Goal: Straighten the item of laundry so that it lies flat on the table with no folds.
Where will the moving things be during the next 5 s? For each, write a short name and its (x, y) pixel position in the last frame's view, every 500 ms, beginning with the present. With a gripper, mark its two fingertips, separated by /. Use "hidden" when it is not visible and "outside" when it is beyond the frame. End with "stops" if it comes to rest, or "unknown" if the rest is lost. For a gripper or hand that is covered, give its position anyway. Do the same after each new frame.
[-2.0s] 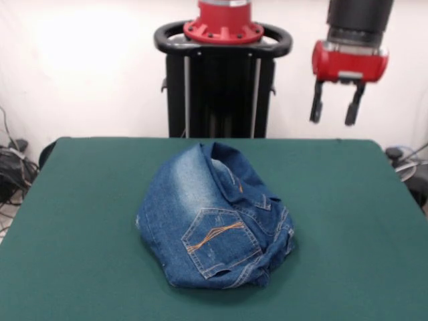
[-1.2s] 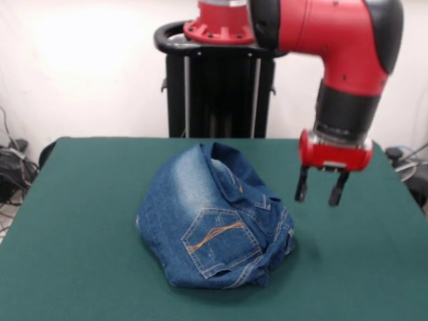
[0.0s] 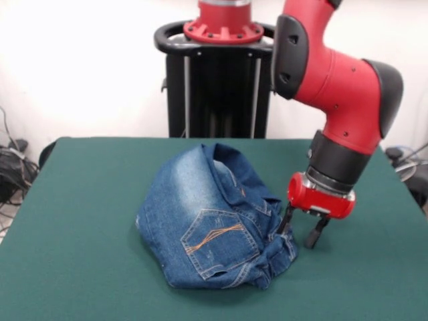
gripper: (307, 245)/(287, 240) (306, 245)/(286, 239) (303, 245)/(283, 239) (296, 248)/(276, 241) (297, 245)/(277, 238) (291, 229)/(291, 229) (297, 229)/(297, 229) (304, 234)/(282, 226) (301, 243)/(281, 235) (297, 251)/(283, 245) (291, 249)/(291, 249)

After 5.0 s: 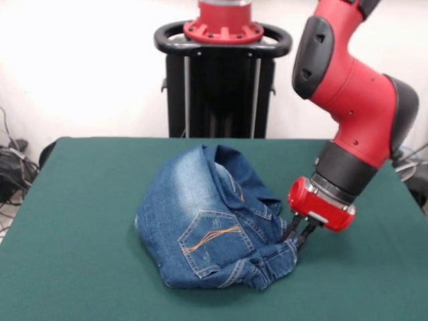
blue jeans: (213, 220) (220, 219) (257, 211) (299, 203) (328, 192) (352, 180) (376, 169) (383, 156) (366, 136) (348, 133) (327, 138)
gripper: (289, 249)/(289, 249) (297, 243)/(297, 243) (340, 195)/(340, 195) (394, 165)/(394, 165) outside outside outside outside (405, 7)/(405, 7) outside (314, 10)/(314, 10)

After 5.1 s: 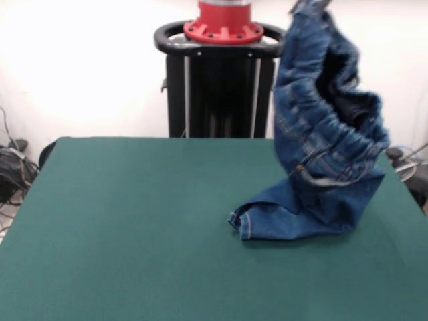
blue jeans: (323, 139) (262, 156) (219, 174) (199, 189) (183, 194) (173, 195) (170, 196) stops
gripper: (296, 23)/(296, 23) (179, 63)/(179, 63) (126, 99)/(126, 99) (101, 150)/(101, 150) (80, 177)/(80, 177) (72, 194)/(72, 194) (70, 199)/(70, 199) (73, 199)/(54, 193) (83, 162)/(64, 154) (116, 185)/(94, 180) (190, 219)/(167, 217)

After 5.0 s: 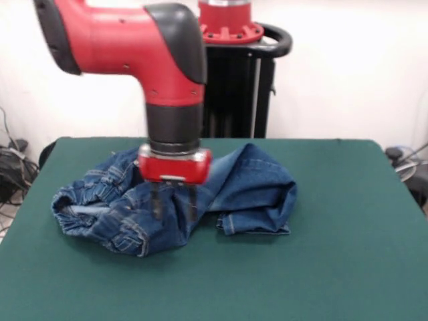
blue jeans: (171, 198) (171, 199) (171, 199) (171, 199) (171, 199) (173, 199) (180, 198) (198, 197) (213, 196) (223, 196) (231, 196)
gripper: (190, 219)/(167, 217) (273, 207)/(249, 206) (319, 193)/(295, 192) (296, 182)/(275, 179) (302, 192)/(283, 190) (303, 198)/(287, 195) (297, 194)/(297, 194) (320, 184)/(320, 184) (334, 194)/(334, 194) (349, 190)/(347, 190) (376, 169)/(354, 173)

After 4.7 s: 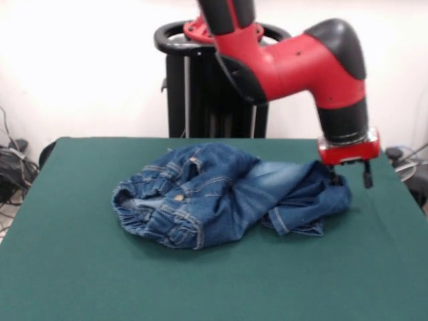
blue jeans: (227, 196) (233, 195) (233, 196) (233, 196) (233, 196) (233, 196) (233, 197) (229, 199) (212, 196) (198, 194) (187, 192)
gripper: (372, 184)/(351, 187) (372, 160)/(349, 163) (349, 156)/(326, 156) (306, 183)/(283, 180) (249, 199)/(227, 193) (225, 201)/(205, 195) (224, 217)/(211, 214) (203, 213)/(203, 213) (140, 181)/(140, 181) (148, 199)/(148, 199) (134, 203)/(134, 203)

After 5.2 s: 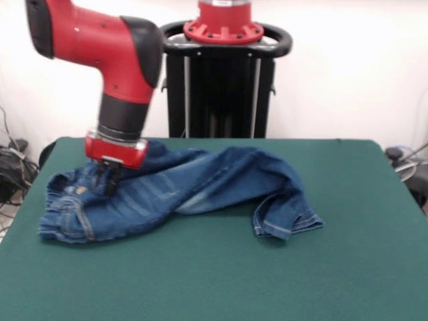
blue jeans: (172, 189) (163, 187) (163, 187) (158, 189) (153, 191) (144, 196) (132, 200) (129, 201) stops
gripper: (112, 196)/(112, 196) (98, 189)/(98, 189) (96, 198)/(96, 198) (90, 207)/(90, 207) (86, 208)/(86, 208) (73, 210)/(73, 210) (48, 215)/(48, 215) (50, 215)/(25, 214) (53, 185)/(27, 183) (93, 161)/(67, 159) (200, 186)/(177, 189)

